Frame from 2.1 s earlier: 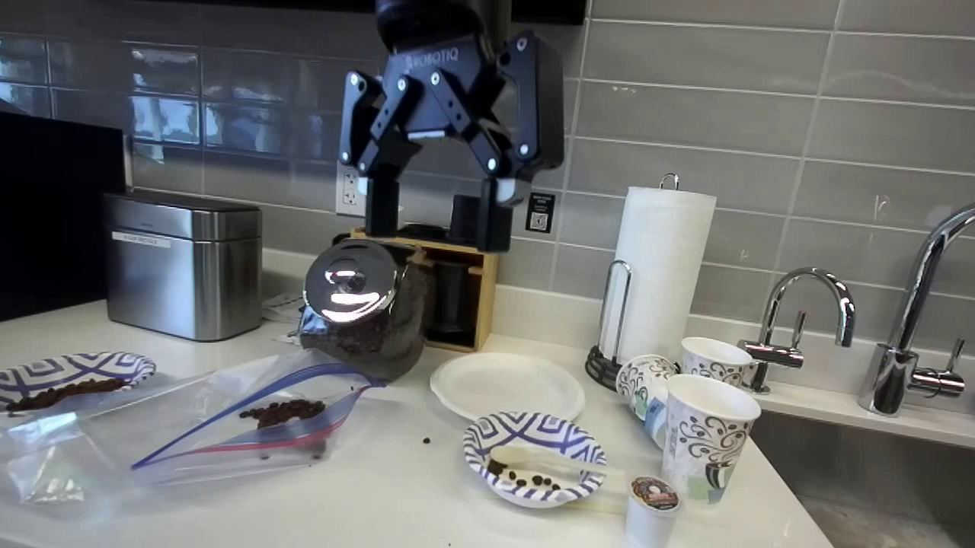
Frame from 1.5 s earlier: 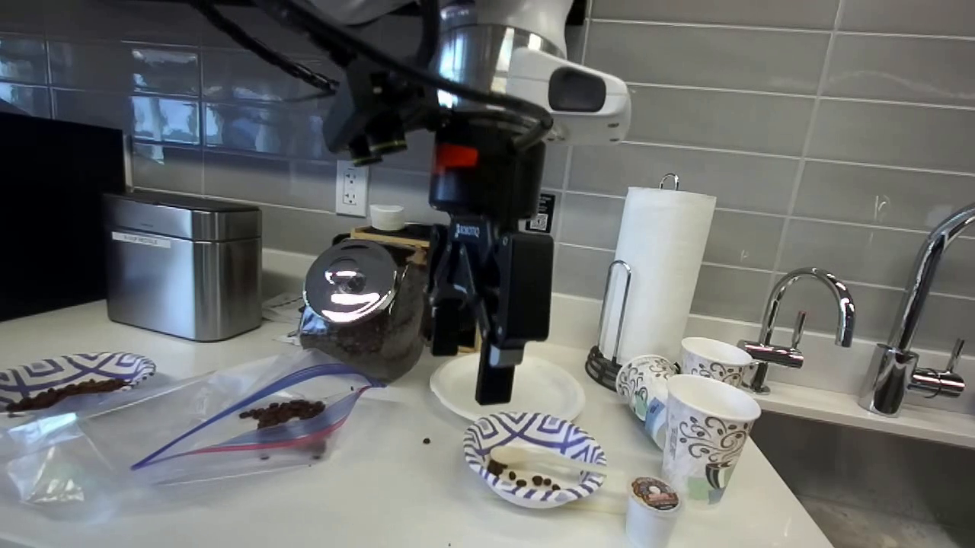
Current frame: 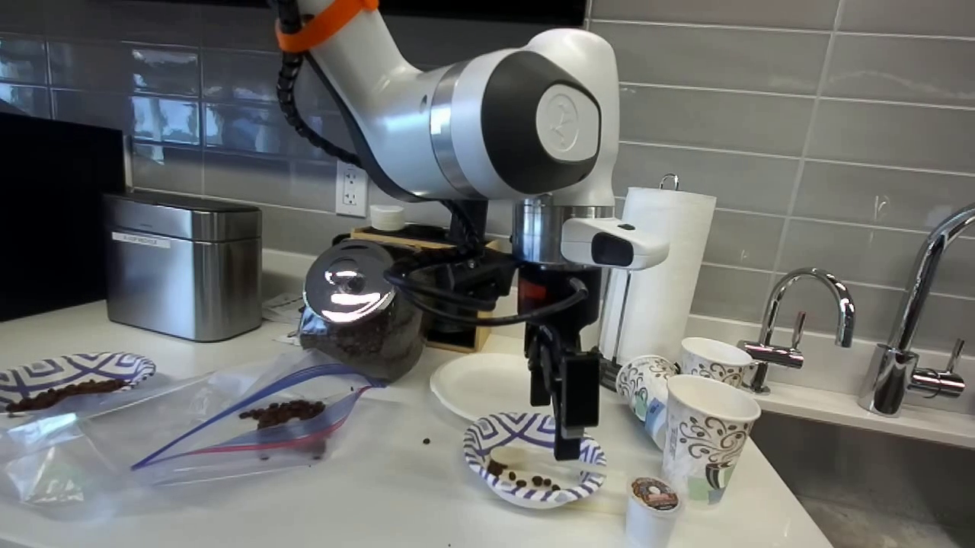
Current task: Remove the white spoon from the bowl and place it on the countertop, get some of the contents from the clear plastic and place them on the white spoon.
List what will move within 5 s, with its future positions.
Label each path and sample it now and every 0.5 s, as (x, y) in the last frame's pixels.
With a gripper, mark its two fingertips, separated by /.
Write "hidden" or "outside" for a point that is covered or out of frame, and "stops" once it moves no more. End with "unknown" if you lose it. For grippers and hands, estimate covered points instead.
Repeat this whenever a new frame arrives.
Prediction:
white plastic spoon: (539, 463) (539, 463) (539, 463) (539, 463) (542, 465) (545, 462) (548, 457) (563, 410) (481, 347) (402, 346) (349, 394)
gripper: (569, 459)/(542, 410) (566, 474)/(541, 423) (563, 481)/(540, 431) (561, 481)/(549, 454) (559, 475)/(551, 458) (558, 471)/(555, 463) (560, 463)/(557, 455) (562, 417)/(560, 410) (485, 347)/(483, 340) (412, 344)/(409, 336) (351, 392)/(348, 382)

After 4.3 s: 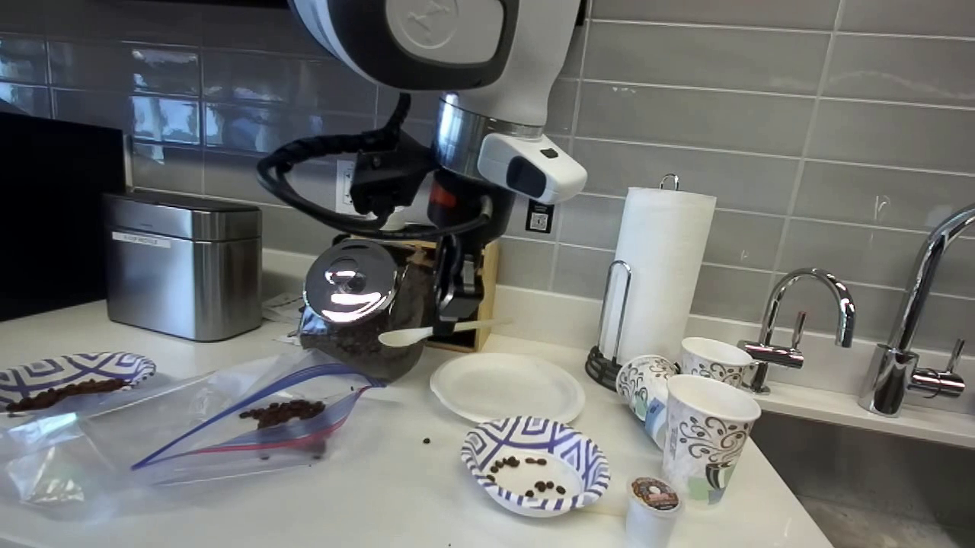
white plastic spoon: (433, 332) (369, 364) (326, 428) (320, 482) (333, 514) stops
gripper: (443, 336)/(441, 329) (375, 366)/(372, 356) (346, 428)/(342, 418) (341, 481)/(336, 470) (349, 512)/(336, 484) (377, 506)/(344, 441) (316, 441)/(310, 391) (306, 398)/(309, 391) (304, 399)/(304, 398) (303, 405)/(304, 404) (331, 399)/(331, 399)

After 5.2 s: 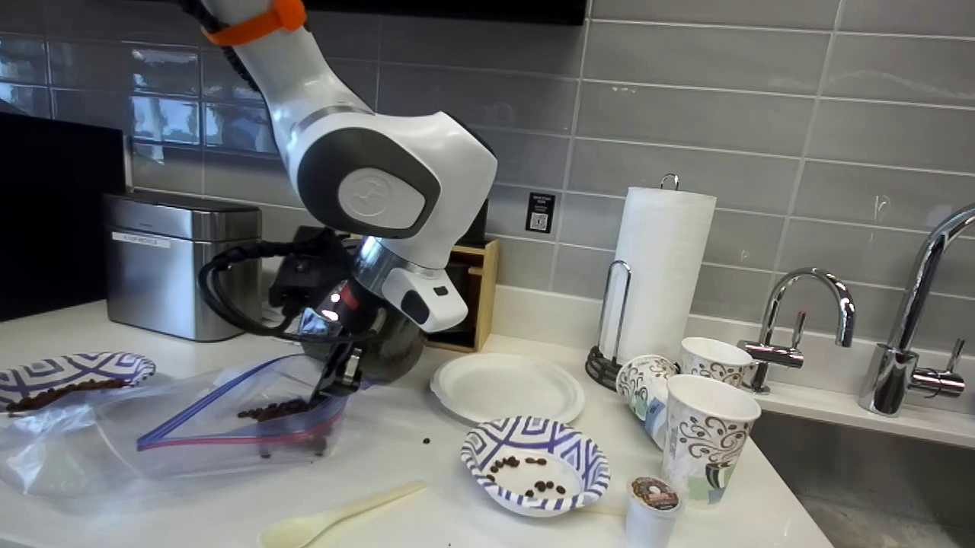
gripper: (319, 406)/(319, 406) (325, 405)/(325, 404) (313, 419)/(313, 406) (311, 419)/(312, 407) (311, 424)/(312, 401) (307, 420)/(308, 406) (307, 421)/(307, 410) (307, 417)/(307, 414) (308, 416)/(308, 415) (333, 391)/(333, 390) (318, 378)/(318, 377)

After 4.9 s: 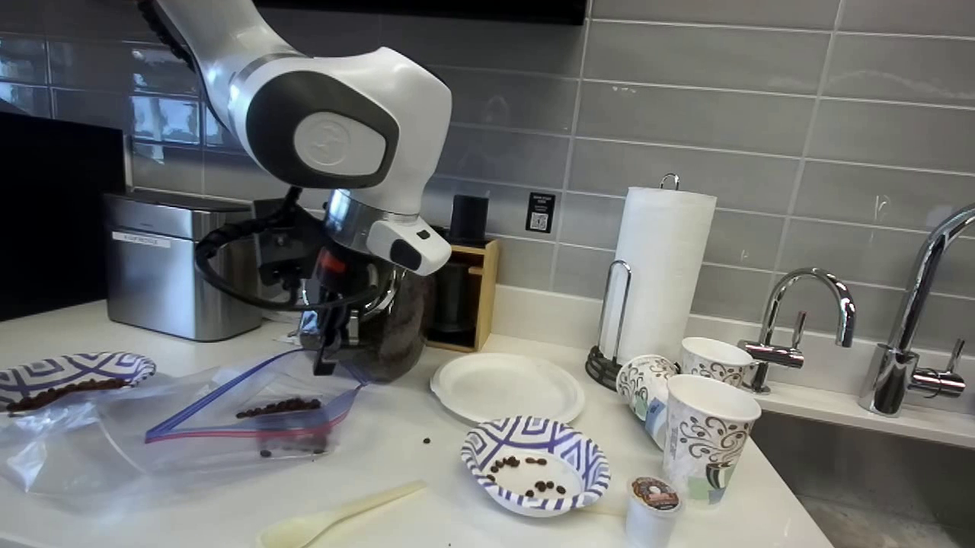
gripper: (322, 376)/(322, 375) (314, 393)/(314, 392) (289, 402)/(289, 402) (275, 404)/(275, 403) (296, 415)/(271, 391) (300, 425)/(275, 403) (321, 427)/(296, 408) (329, 428)/(299, 408) (327, 420)/(302, 404) (316, 412)/(315, 411) (316, 414)/(316, 414)

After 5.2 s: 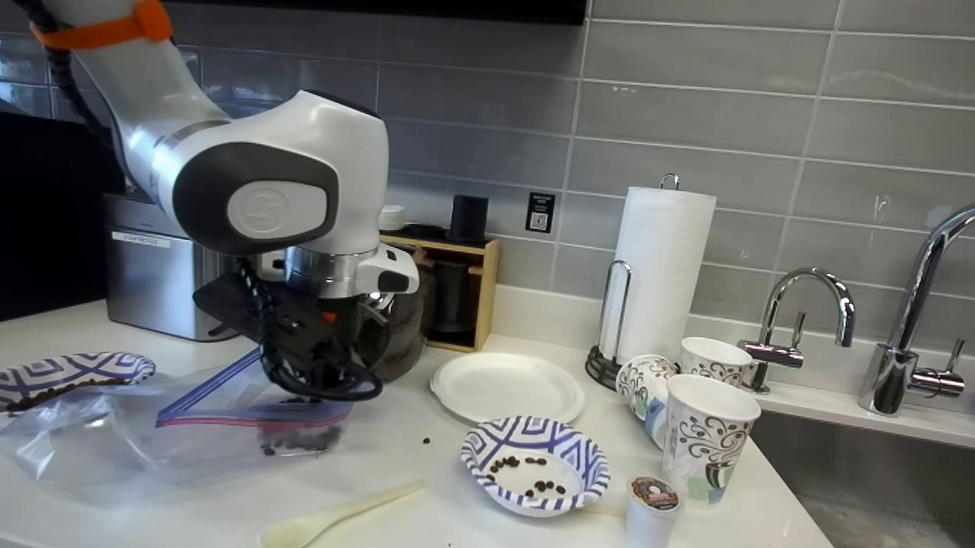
gripper: (321, 413)/(320, 413) (315, 393)/(315, 393) (311, 382)/(310, 382) (280, 401)/(280, 401) (303, 417)/(290, 409) (302, 410)/(294, 406) (308, 414)/(285, 399) (304, 413)/(288, 403) (311, 419)/(273, 400) (305, 419)/(280, 407) (299, 411)/(293, 408)

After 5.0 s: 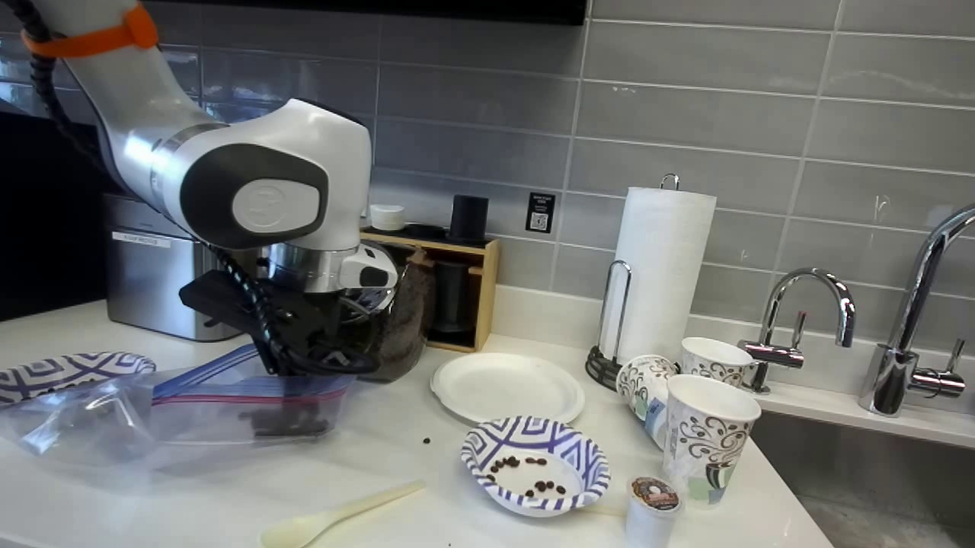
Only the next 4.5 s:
clear zip bag with coffee beans: (178, 411) (185, 416) (189, 420) (189, 423) stops
gripper: (299, 411)/(293, 408) (313, 413)/(307, 409) (307, 390)/(302, 385) (299, 378)/(294, 372) (277, 366)/(273, 359) (222, 396)/(219, 388) (216, 460)/(214, 451) (255, 503)/(253, 494) (275, 527)/(272, 517) (292, 532)/(289, 523)

